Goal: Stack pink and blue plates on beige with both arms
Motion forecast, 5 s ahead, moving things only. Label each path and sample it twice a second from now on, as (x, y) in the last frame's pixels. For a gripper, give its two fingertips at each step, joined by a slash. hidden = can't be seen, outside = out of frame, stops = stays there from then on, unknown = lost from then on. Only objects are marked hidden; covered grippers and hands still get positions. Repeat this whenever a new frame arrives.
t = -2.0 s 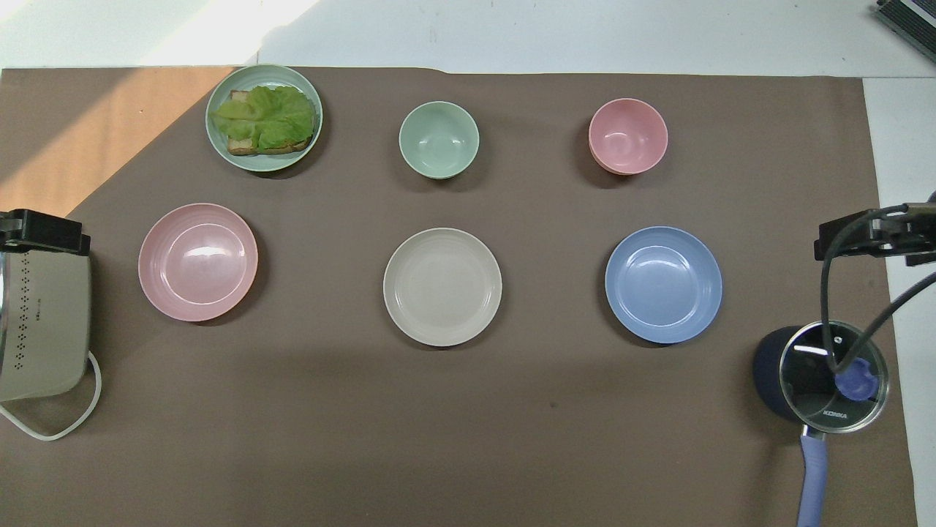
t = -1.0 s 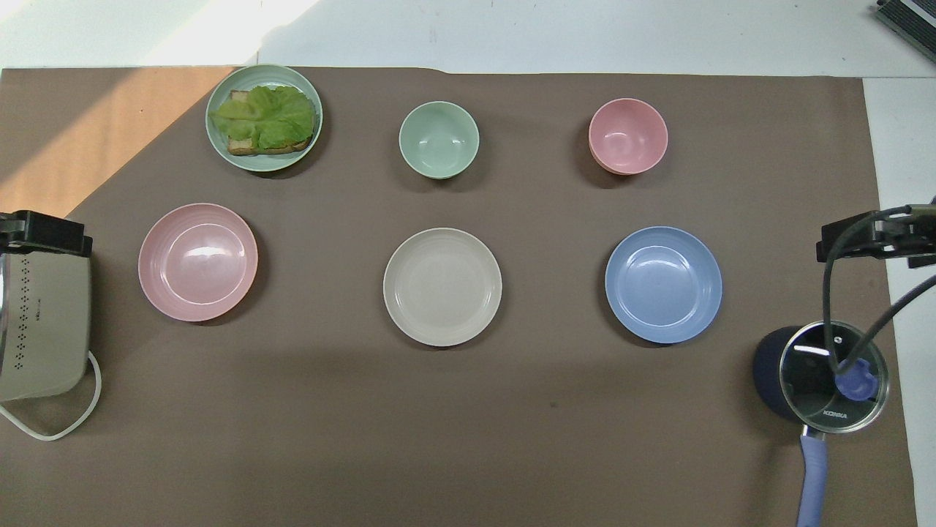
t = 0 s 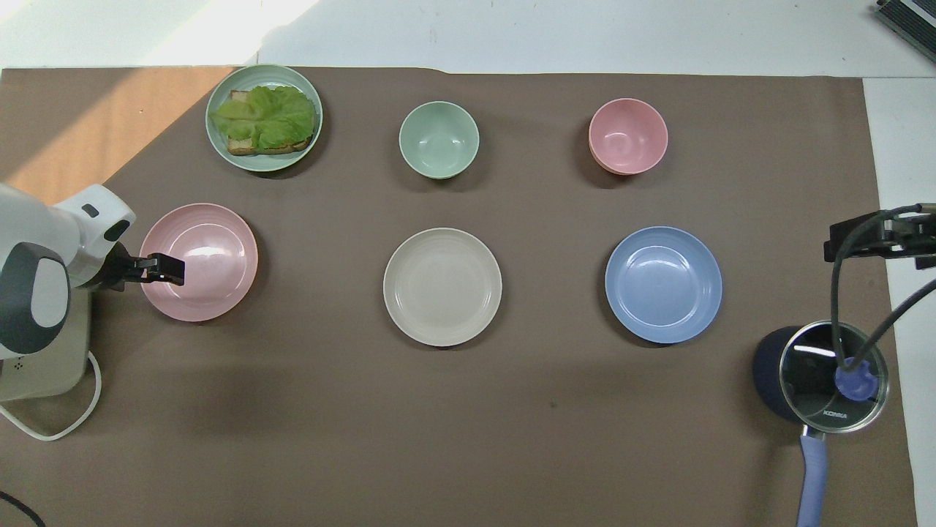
pink plate: (197, 262) (197, 262) (197, 262) (215, 281) (266, 265) (371, 252) (415, 268) (431, 280) (440, 285) stops
robot's left gripper: (176, 277)/(120, 283) (169, 273)/(116, 283) (169, 288)/(137, 293) (152, 294)/(148, 295) (181, 271)/(178, 271) (315, 274)/(312, 275) (361, 286)/(355, 288) (373, 272)/(327, 291) (306, 244)/(253, 264) (202, 226)/(140, 235) (165, 229)/(93, 232)
robot's right gripper: (918, 258)/(831, 251) (926, 259)/(839, 251) (932, 260)/(845, 251) (932, 260)/(845, 251) (933, 260)/(845, 251) (933, 260)/(845, 252) (932, 260)/(845, 251) (925, 251)/(839, 243) (879, 250)/(802, 242) (783, 256)/(725, 249) (752, 264)/(709, 256)

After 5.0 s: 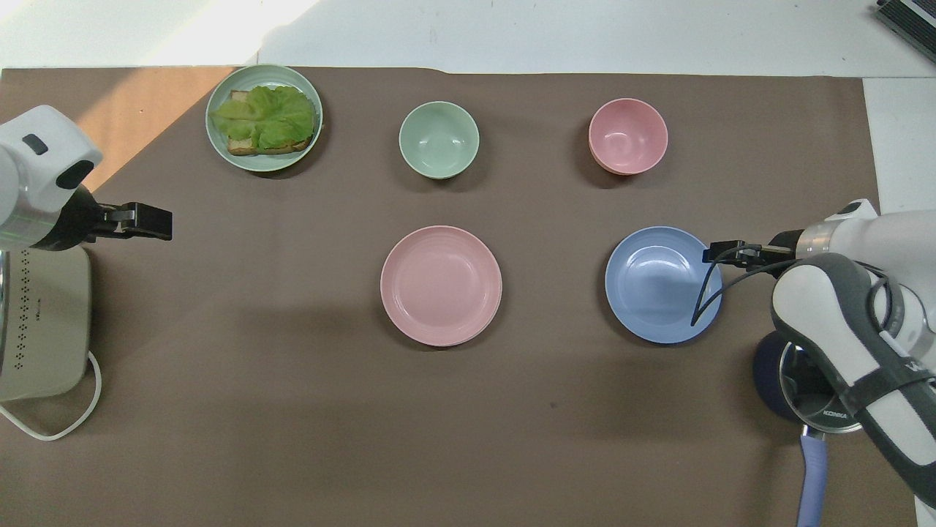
blue plate: (664, 284) (664, 284) (651, 265) (592, 258) (503, 272) (456, 286) (444, 292) stops
robot's left gripper: (163, 230)/(91, 233) (133, 244)/(53, 243) (124, 244)/(43, 244) (121, 245)/(40, 245) (120, 245)/(40, 245) (120, 245)/(40, 245) (120, 245)/(40, 245) (119, 245)/(39, 245) (118, 236)/(37, 236) stops
robot's right gripper: (750, 265)/(708, 256) (723, 275)/(702, 270) (711, 274)/(709, 273) (664, 258)/(662, 258) (571, 277)/(568, 277) (514, 296)/(511, 295) (504, 299)/(499, 298) (526, 276)/(485, 270) (638, 247)/(583, 235) (802, 249)/(736, 232) (904, 257)/(822, 244)

